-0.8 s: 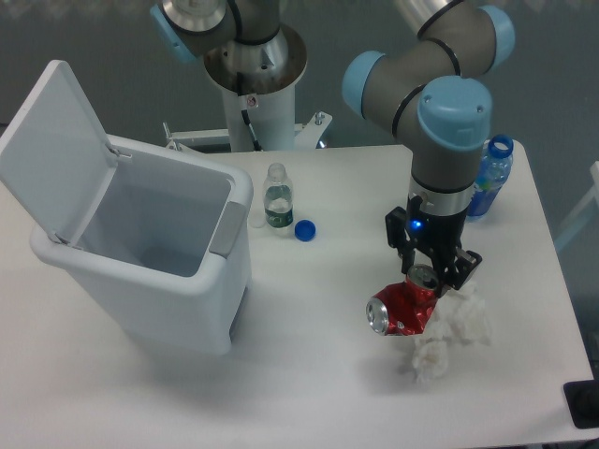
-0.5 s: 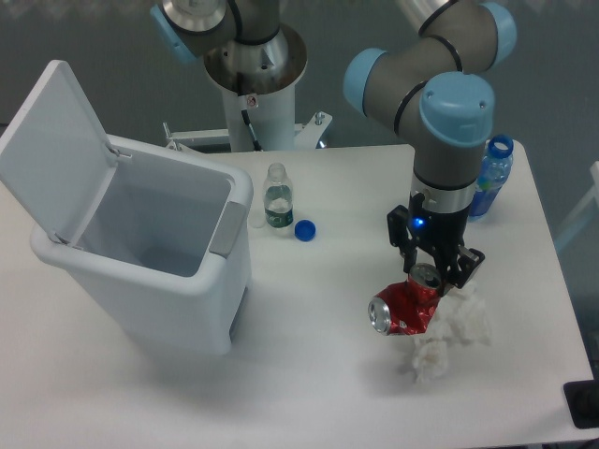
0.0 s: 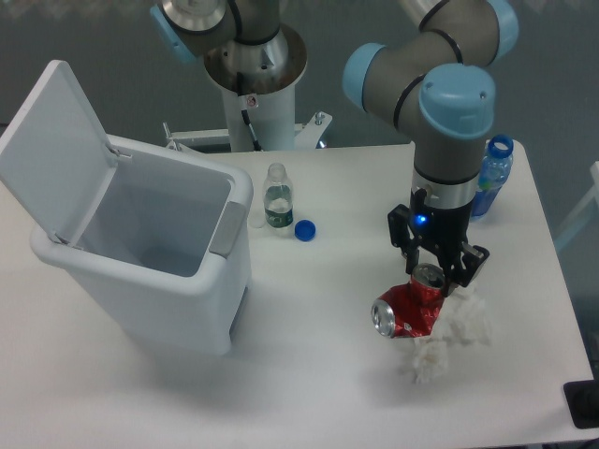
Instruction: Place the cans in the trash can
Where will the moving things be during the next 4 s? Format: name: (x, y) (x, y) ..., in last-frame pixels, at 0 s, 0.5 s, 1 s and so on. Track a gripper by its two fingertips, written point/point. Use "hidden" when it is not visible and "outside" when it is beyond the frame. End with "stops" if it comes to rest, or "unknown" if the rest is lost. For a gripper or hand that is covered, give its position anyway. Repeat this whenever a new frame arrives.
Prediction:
crushed red soda can: (409, 305) (406, 301) (350, 279) (294, 257) (238, 235) (180, 220) (164, 220) (161, 271) hidden
gripper: (442, 289)/(415, 272) (443, 279)/(409, 267) (380, 253)/(343, 243) (338, 232)/(299, 221) (281, 210)/(244, 197) (221, 200)/(184, 182) (209, 188)/(172, 168) (211, 186)/(169, 164) (280, 186)/(219, 163)

